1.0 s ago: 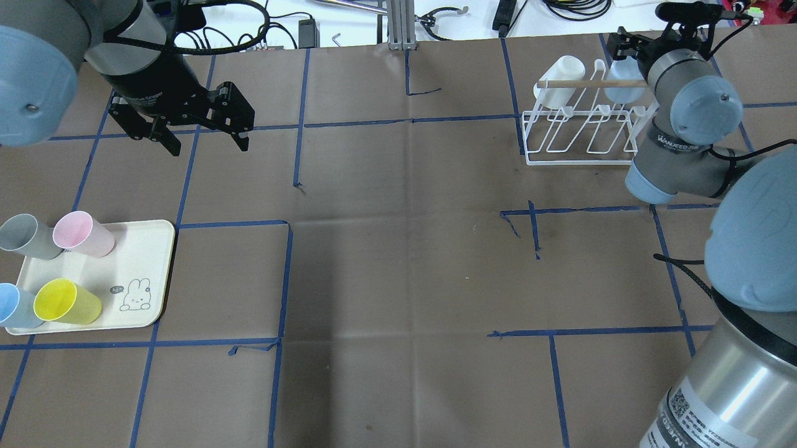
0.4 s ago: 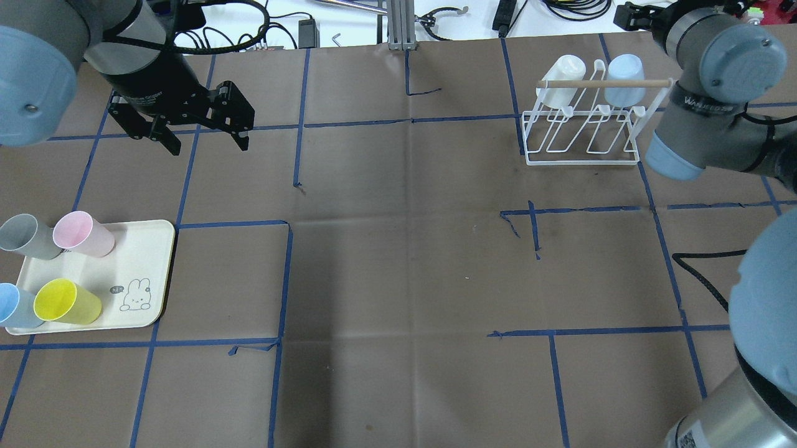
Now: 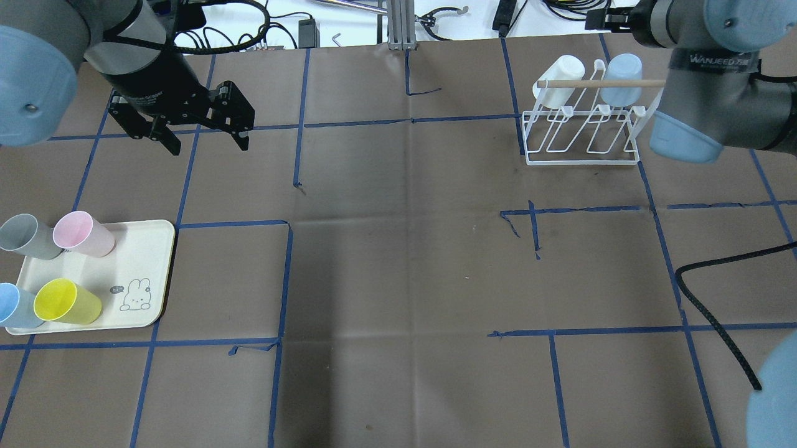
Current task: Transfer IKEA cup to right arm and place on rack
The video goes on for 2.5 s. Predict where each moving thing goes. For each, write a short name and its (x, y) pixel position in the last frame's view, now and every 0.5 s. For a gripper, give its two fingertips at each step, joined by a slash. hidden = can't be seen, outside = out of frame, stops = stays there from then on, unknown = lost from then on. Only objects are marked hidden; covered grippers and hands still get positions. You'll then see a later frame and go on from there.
robot's right gripper: (596, 22)/(649, 24) (549, 76)/(604, 77) (537, 130)/(597, 130) (547, 143)/(613, 143) (528, 160)/(594, 158) (525, 149)/(590, 146)

